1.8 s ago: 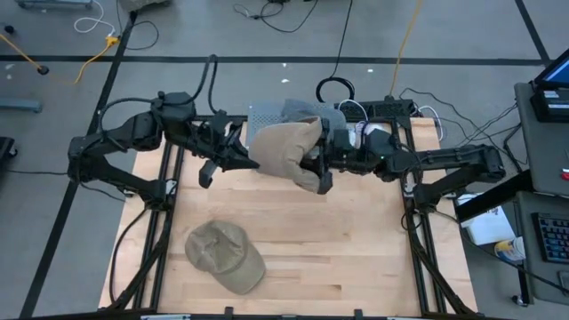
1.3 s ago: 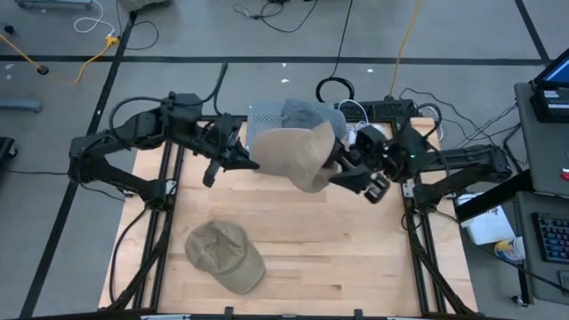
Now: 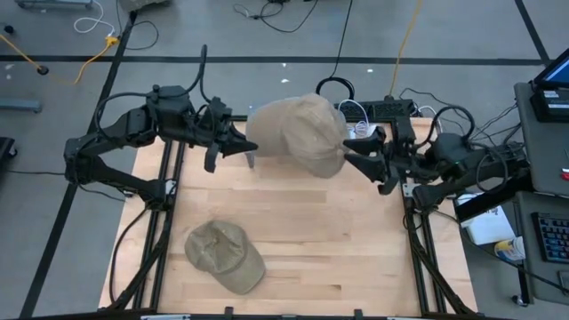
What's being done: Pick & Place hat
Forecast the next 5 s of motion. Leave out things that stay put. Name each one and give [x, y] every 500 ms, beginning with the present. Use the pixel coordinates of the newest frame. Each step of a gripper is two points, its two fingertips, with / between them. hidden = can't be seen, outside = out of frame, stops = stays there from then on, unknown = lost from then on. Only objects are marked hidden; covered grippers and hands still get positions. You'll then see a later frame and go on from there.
tan baseball cap: [299, 133] [298, 132] [298, 131] [299, 134] [305, 155] [337, 167] [321, 138] [288, 116] [254, 107] [258, 113] [262, 120]
robot's left gripper: [258, 146]/[258, 146] [259, 135]/[259, 135] [259, 138]/[259, 138] [258, 143]/[258, 143] [256, 165]/[255, 166] [253, 152]/[248, 162] [244, 137]/[234, 150] [239, 135]/[227, 149] stops
robot's right gripper: [345, 154]/[343, 142] [341, 146]/[348, 129] [335, 142]/[346, 123] [328, 148]/[332, 138] [338, 158]/[338, 157] [368, 141]/[367, 140] [332, 111]/[332, 110] [282, 83]/[282, 83] [252, 82]/[252, 81] [256, 100]/[256, 100] [268, 104]/[268, 103]

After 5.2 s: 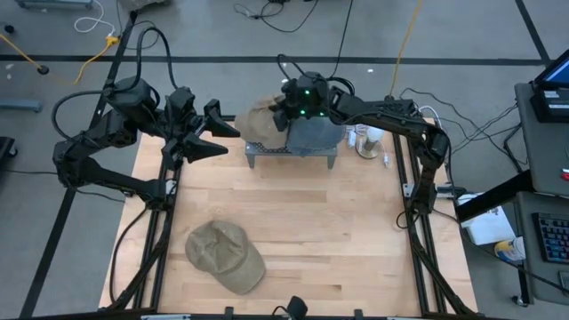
tan baseball cap: [264, 123] [264, 122] [264, 122] [259, 125] [240, 131] [229, 133] [229, 133] [229, 133] [229, 133] [229, 133] [220, 123]
robot's left gripper: [239, 134]/[228, 150] [240, 135]/[228, 150] [240, 136]/[229, 151] [244, 137]/[234, 151] [248, 131]/[237, 147] [248, 112]/[252, 120] [207, 98]/[221, 96] [211, 113]/[224, 109] [213, 124]/[226, 119] [217, 129]/[226, 125] [210, 116]/[211, 116]
robot's right gripper: [271, 106]/[271, 106] [279, 114]/[280, 113] [281, 117]/[285, 108] [271, 99]/[275, 87] [257, 122]/[259, 111] [277, 111]/[282, 99] [318, 91]/[323, 78] [342, 97]/[346, 82] stops

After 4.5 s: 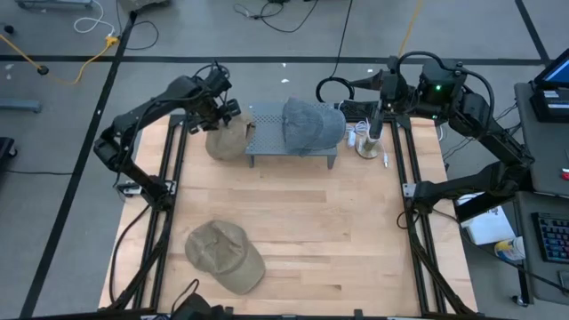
tan baseball cap: [229, 133] [220, 123] [229, 120] [255, 122] [269, 126] [268, 127] [265, 126] stops
robot's left gripper: [217, 129]/[226, 125] [210, 116]/[211, 116] [211, 99]/[212, 99] [250, 107]/[251, 106] [280, 110]/[281, 110] [283, 124]/[286, 124] [274, 115]/[288, 112] [271, 121]/[284, 124] [245, 145]/[256, 150] [219, 167]/[229, 175] [212, 190]/[223, 198]

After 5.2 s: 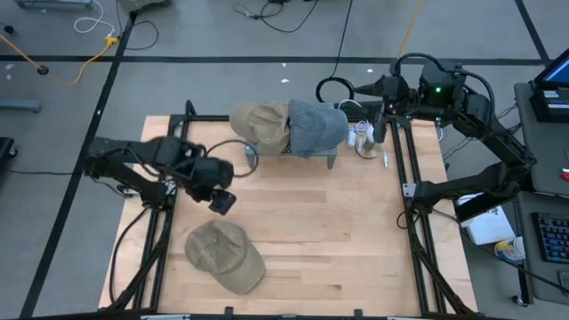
khaki baseball cap: [225, 256] [225, 256] [225, 256] [224, 259] [223, 262] [220, 257] [215, 239] [237, 228] [251, 170] [262, 149] [276, 131]
robot's left gripper: [207, 200]/[220, 208] [204, 222]/[218, 228] [200, 232]/[214, 238] [204, 237]/[217, 243] [206, 245]/[217, 252] [212, 249]/[214, 250] [216, 244]/[217, 246] [221, 222]/[221, 224] [230, 159]/[229, 162] [240, 122]/[240, 125] [260, 106]/[261, 109]
robot's right gripper: [348, 106]/[352, 92] [348, 108]/[352, 93] [348, 108]/[352, 93] [348, 108]/[352, 93] [348, 108]/[352, 93] [348, 107]/[352, 92] [348, 107]/[352, 97] [339, 131]/[342, 119] [323, 124]/[327, 109] [296, 146]/[298, 131] [289, 161]/[289, 145]

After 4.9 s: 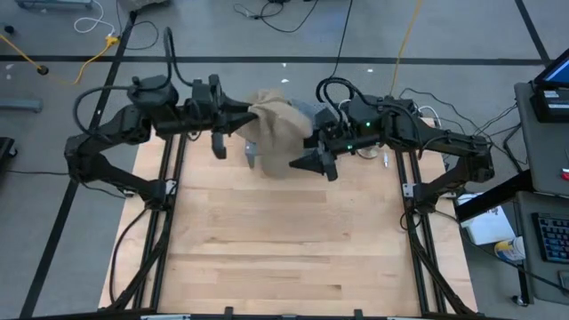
khaki baseball cap: [276, 132] [276, 129] [278, 122] [325, 85] [346, 55] [336, 48] [333, 47] [337, 48] [330, 59] [319, 83] [293, 91]
robot's left gripper: [258, 109]/[258, 112] [260, 102]/[261, 106] [258, 95]/[260, 102] [249, 71]/[249, 87] [263, 72]/[251, 72] [296, 75]/[277, 73] [295, 72]/[283, 72] [288, 66]/[288, 66] [283, 63]/[283, 63] [282, 77]/[281, 77] [261, 77]/[261, 77]
robot's right gripper: [290, 162]/[289, 146] [290, 156]/[291, 145] [294, 149]/[294, 148] [332, 125]/[332, 124] [351, 92]/[351, 91] [330, 93]/[331, 92] [328, 86]/[328, 85] [326, 88]/[327, 84] [351, 125]/[352, 105] [381, 126]/[381, 107] [372, 130]/[372, 110]

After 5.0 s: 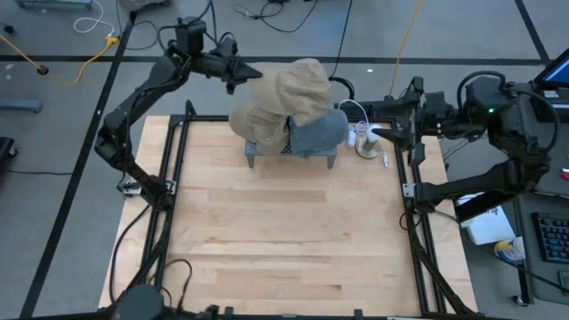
khaki baseball cap: [293, 91] [260, 85] [261, 98] [263, 110] [264, 121] stops
robot's left gripper: [261, 77]/[261, 77] [229, 72]/[229, 72] [218, 84]/[218, 83] [228, 104]/[228, 104] [242, 109]/[242, 109] [244, 116]/[245, 115] [240, 117]/[247, 114] [228, 117]/[240, 111] [221, 105]/[232, 99] [240, 112]/[250, 111] [255, 120]/[264, 119]
robot's right gripper: [372, 130]/[372, 110] [369, 129]/[370, 110] [363, 129]/[365, 110] [362, 132]/[364, 114] [363, 133]/[364, 114] [363, 133]/[364, 115] [363, 134]/[364, 115] [363, 137]/[364, 119] stops

